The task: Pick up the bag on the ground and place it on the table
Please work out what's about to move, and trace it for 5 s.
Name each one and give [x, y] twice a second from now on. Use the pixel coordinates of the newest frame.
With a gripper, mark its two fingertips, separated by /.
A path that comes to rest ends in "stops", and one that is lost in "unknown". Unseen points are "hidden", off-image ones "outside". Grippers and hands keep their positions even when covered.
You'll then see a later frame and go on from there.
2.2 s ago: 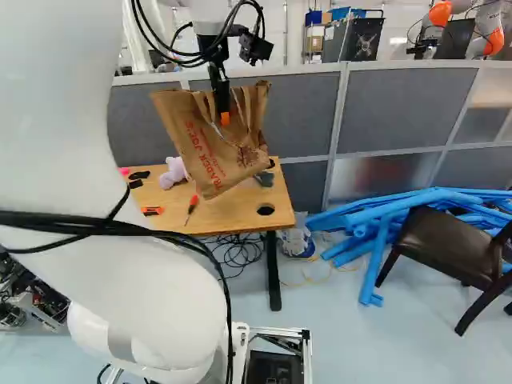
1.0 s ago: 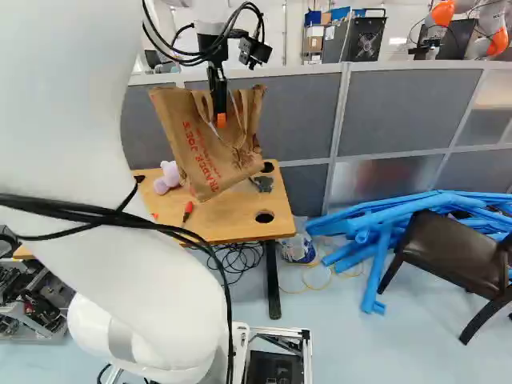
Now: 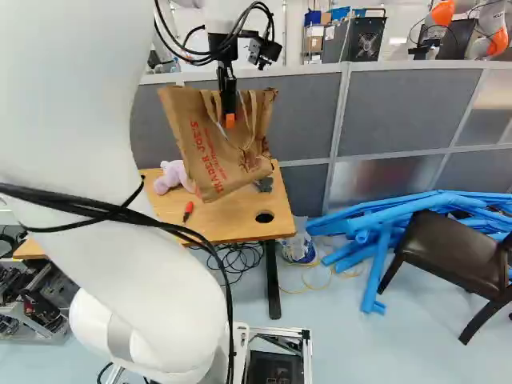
brown paper shopping bag: [222, 139] [227, 141] [232, 144] [236, 151] [239, 160] [241, 170] [241, 178] [241, 184] stops
robot's right gripper: [227, 132]/[228, 133] [232, 134]/[233, 135] [235, 136]/[235, 136] [239, 145]/[239, 145] [241, 155]/[241, 155] [243, 164]/[243, 165] [244, 176]/[244, 176] [244, 178]/[244, 179] [244, 172]/[244, 181] [244, 168]/[244, 179] [243, 159]/[243, 172]

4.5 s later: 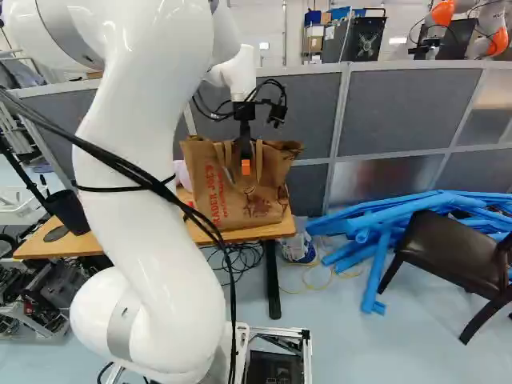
brown paper shopping bag: [241, 184] [240, 185] [239, 186] [238, 186] [238, 186] [239, 185] [242, 180] [244, 175] [247, 168] [249, 161] [253, 156]
robot's right gripper: [244, 168]/[244, 179] [243, 159]/[243, 172] [240, 151]/[239, 164] [238, 141]/[237, 154] [237, 128]/[235, 144] stops

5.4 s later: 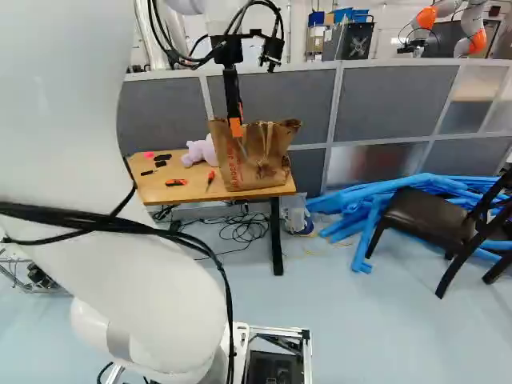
robot's right gripper: [236, 126]/[235, 142] [236, 126]/[235, 142] [236, 129]/[238, 147] [236, 134]/[243, 154] [236, 140]/[248, 162] [234, 148]/[253, 170] [231, 156]/[256, 176] [228, 165]/[257, 179] [224, 172]/[256, 182] [221, 178]/[255, 183] [219, 182]/[254, 184]

